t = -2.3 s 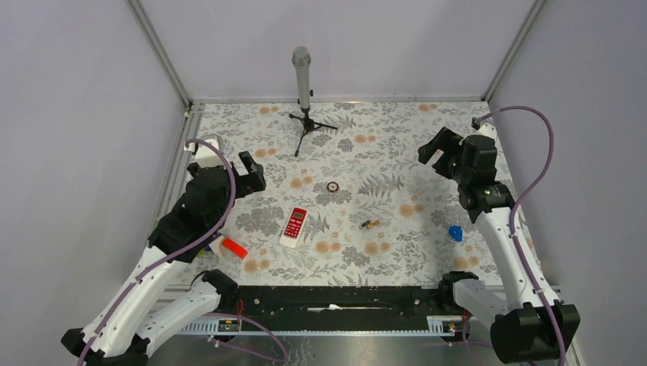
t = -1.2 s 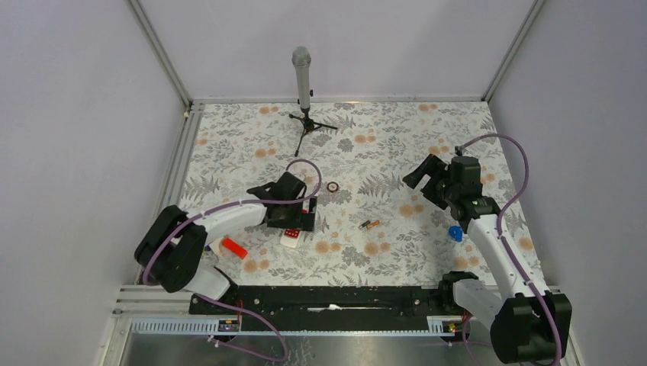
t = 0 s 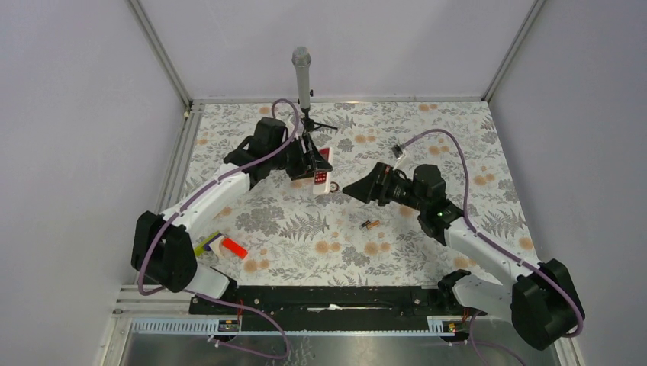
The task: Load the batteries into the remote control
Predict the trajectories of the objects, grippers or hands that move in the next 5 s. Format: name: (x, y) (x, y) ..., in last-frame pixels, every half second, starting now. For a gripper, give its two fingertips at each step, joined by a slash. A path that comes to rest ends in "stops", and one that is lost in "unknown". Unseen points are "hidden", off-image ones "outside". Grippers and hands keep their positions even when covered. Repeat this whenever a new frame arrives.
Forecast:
white remote control with red face: (321, 171) (339, 143) (335, 144) (330, 154) (322, 156) (312, 144) (307, 130) (310, 127) (313, 129) stops
white battery cover: hidden hidden (336, 160) (335, 166) (330, 168) (323, 157) (322, 143) (325, 141) (328, 142) (327, 144) (326, 148)
robot's left gripper: (319, 173)/(331, 168) (338, 156)/(342, 148) (330, 152)/(342, 139) (326, 156)/(338, 147) (332, 157)/(335, 155) (307, 140)/(309, 138) (304, 125)/(305, 124) (305, 122)/(305, 120) (309, 125)/(309, 122) (306, 122)/(306, 119) (304, 128)/(305, 125)
robot's right gripper: (343, 188)/(355, 190) (329, 166)/(335, 168) (326, 164)/(334, 162) (332, 176)/(345, 168) (327, 180)/(347, 168) (330, 153)/(349, 155) (319, 139)/(329, 148) (319, 139)/(323, 144) (326, 145)/(326, 146) stops

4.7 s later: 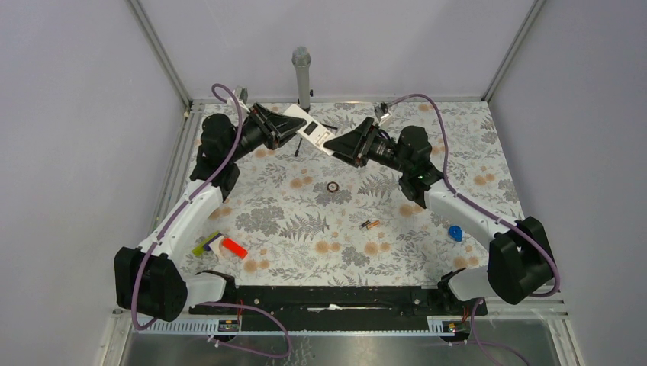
white remote control with red face: (309, 129) (310, 135) (308, 138) (304, 140) (302, 142) (306, 135) (310, 133) (310, 138) (309, 151) (310, 157) (286, 148)
white battery cover: (326, 144) (326, 151) (342, 167) (361, 187) (379, 205) stops
robot's left gripper: (305, 123)/(305, 121) (303, 130)/(305, 128) (297, 135)/(299, 134) (297, 138)/(299, 137) (298, 138)/(301, 138) (304, 129)/(305, 129) (310, 127)/(310, 127) (310, 134)/(312, 133) (311, 149)/(311, 150) (311, 155)/(311, 155) (288, 145)/(291, 145)
robot's right gripper: (325, 142)/(328, 148) (330, 146)/(330, 147) (346, 143)/(346, 144) (379, 187)/(380, 188) (379, 186)/(397, 197) (348, 159)/(359, 160) (326, 143)/(328, 142) (322, 148)/(322, 147) (322, 160)/(322, 159) (323, 166)/(325, 161) (356, 168)/(369, 171)

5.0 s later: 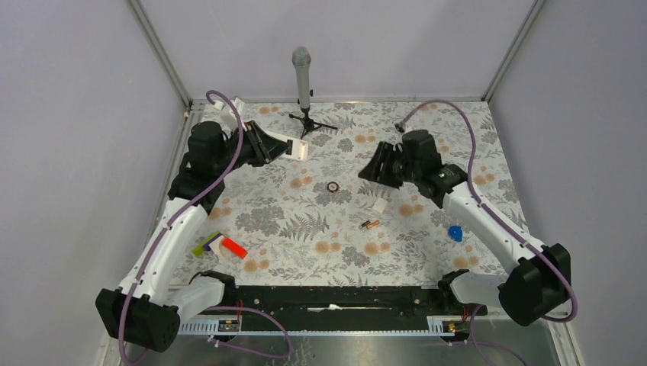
white remote control with red face: (284, 147) (276, 151) (275, 152) (275, 153) (275, 153) (277, 153) (299, 152) (315, 145) (314, 139) stops
orange battery: (373, 224) (373, 224) (373, 224) (373, 224) (373, 224) (374, 219) (378, 157) (341, 135) (329, 136) stops
robot's left gripper: (286, 145)/(289, 145) (279, 149)/(282, 148) (277, 150)/(281, 150) (278, 152)/(281, 151) (278, 152)/(281, 151) (278, 153)/(281, 152) (302, 151)/(304, 150) (316, 144)/(317, 143) (317, 137)/(317, 135) stops
robot's right gripper: (360, 174)/(371, 178) (375, 213)/(381, 218) (375, 214)/(381, 219) (377, 217)/(384, 223) (375, 222)/(380, 226) (380, 219)/(380, 219) (384, 147)/(384, 147) (342, 125)/(342, 125) (330, 125)/(330, 125) stops

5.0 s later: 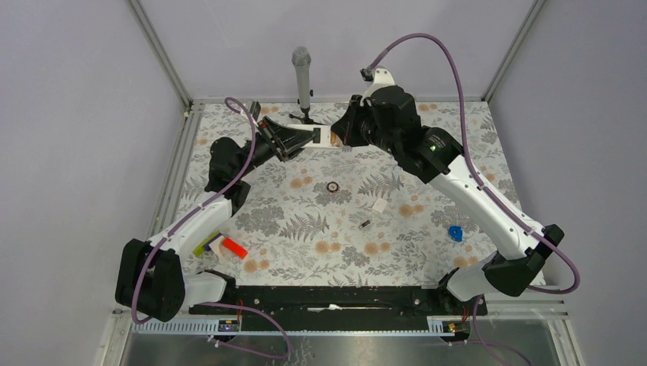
robot's right gripper: (334, 127)/(334, 127) (333, 127)/(334, 127) (330, 126)/(333, 126) (330, 126)/(333, 126) (325, 128)/(333, 128) (328, 127)/(335, 127) (329, 126)/(336, 127) (328, 122)/(341, 125) (331, 119)/(354, 125) (334, 116)/(358, 130) (328, 114)/(343, 135)

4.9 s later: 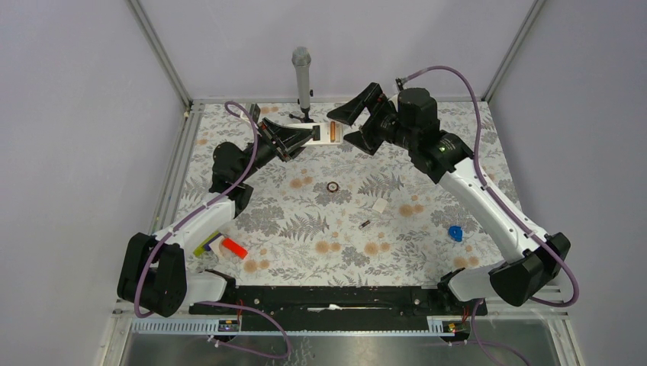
robot's right gripper: (329, 114)/(344, 135) (327, 118)/(336, 141) (328, 116)/(334, 142) (329, 117)/(333, 141) (329, 118)/(332, 139) (330, 120)/(332, 136) (330, 122)/(332, 133) (330, 127)/(332, 136) (330, 125)/(332, 132) (332, 122)/(340, 127) (332, 118)/(343, 132)

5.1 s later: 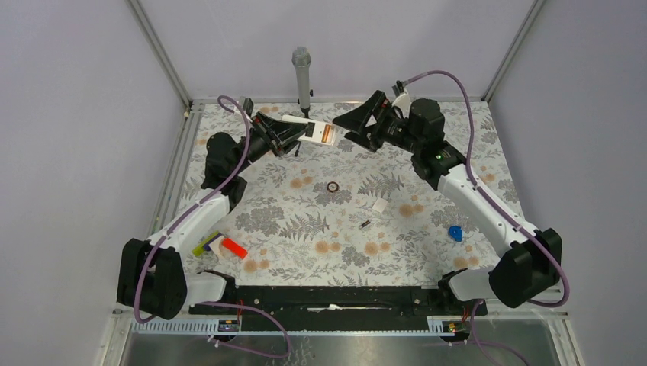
white remote control with red face: (310, 130) (308, 139) (310, 141) (307, 141) (307, 141) (307, 141) (292, 143) (280, 147) stops
orange battery: (327, 133) (324, 147) (323, 153) (322, 152) (321, 152) (320, 154) (307, 152) (296, 154) stops
robot's left gripper: (310, 128)/(309, 125) (308, 137)/(309, 136) (310, 139)/(311, 139) (310, 138)/(311, 138) (310, 139)/(311, 139) (310, 139)/(310, 139) (293, 141)/(295, 140) (281, 146)/(284, 144) stops
robot's right gripper: (335, 119)/(346, 133) (358, 148)/(378, 152) (341, 166)/(348, 158) (326, 155)/(330, 151) (325, 148)/(326, 147) (322, 147)/(330, 144) (358, 147)/(376, 149) (360, 208)/(378, 210) (359, 218)/(370, 223) (360, 221)/(366, 224) (363, 221)/(365, 221)

